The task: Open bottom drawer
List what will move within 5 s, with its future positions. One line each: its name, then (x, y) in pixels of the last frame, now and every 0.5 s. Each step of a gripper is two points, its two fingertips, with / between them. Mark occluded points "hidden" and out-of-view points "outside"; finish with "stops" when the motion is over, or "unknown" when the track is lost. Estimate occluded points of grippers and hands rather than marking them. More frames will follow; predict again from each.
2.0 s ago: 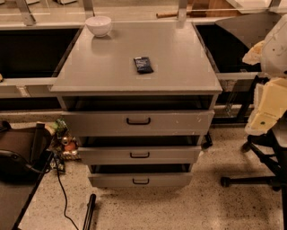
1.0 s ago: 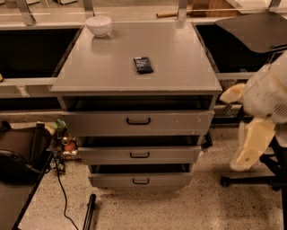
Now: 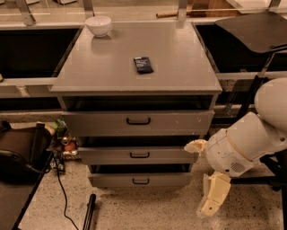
white robot gripper with yellow fingers: (185, 149)/(203, 215) (179, 159)/(198, 218) (171, 169)/(192, 219) (167, 178)/(188, 225) (164, 185)/(185, 228) (163, 185)/(184, 227) (161, 186)/(183, 225) (162, 183)/(184, 219) (163, 181)/(183, 216) (164, 177)/(182, 213) (166, 171)/(181, 206)

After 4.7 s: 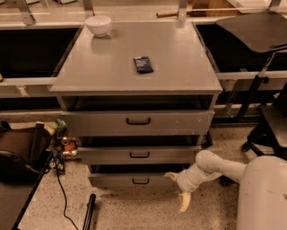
white robot gripper with yellow fingers: (165, 176)/(182, 212) (167, 169)/(181, 203) (167, 167)/(180, 201) (167, 168)/(178, 201) (165, 169)/(175, 202) (162, 173)/(171, 202) (158, 182)/(164, 199) (159, 192)/(161, 195) (160, 192)/(161, 194) (162, 190)/(163, 192) (164, 179)/(166, 195)

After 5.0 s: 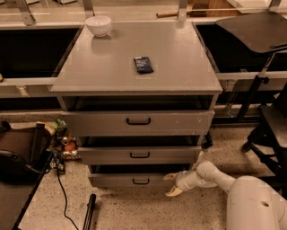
grey drawer with black handle: (140, 176) (140, 176) (140, 176) (140, 176) (140, 177) (140, 178) (140, 182) stops
white robot gripper with yellow fingers: (164, 179)/(166, 195) (165, 171)/(171, 202) (163, 168)/(170, 203) (160, 168)/(166, 202) (158, 170)/(162, 199) (157, 175)/(159, 193) (158, 183)/(159, 193) (158, 188)/(159, 194) (158, 183)/(160, 196) (157, 178)/(162, 200) (157, 172)/(165, 205)

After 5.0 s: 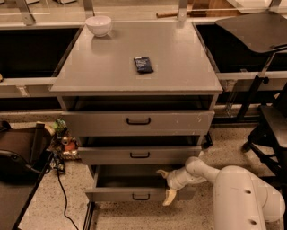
grey drawer with black handle: (140, 183) (140, 183) (140, 183) (140, 185) (140, 188) (140, 193) stops
white robot gripper with yellow fingers: (157, 172)/(165, 205) (157, 177)/(166, 211) (157, 182)/(167, 217) (158, 187)/(164, 215) (159, 195)/(161, 209) (160, 204)/(162, 213) (161, 207)/(162, 214) stops

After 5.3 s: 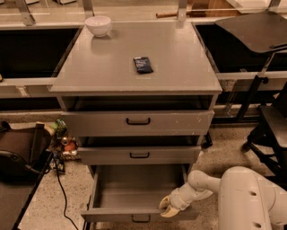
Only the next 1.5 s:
white robot gripper with yellow fingers: (159, 208)/(161, 215) (158, 201)/(166, 227) (160, 194)/(172, 228) (162, 192)/(175, 228)

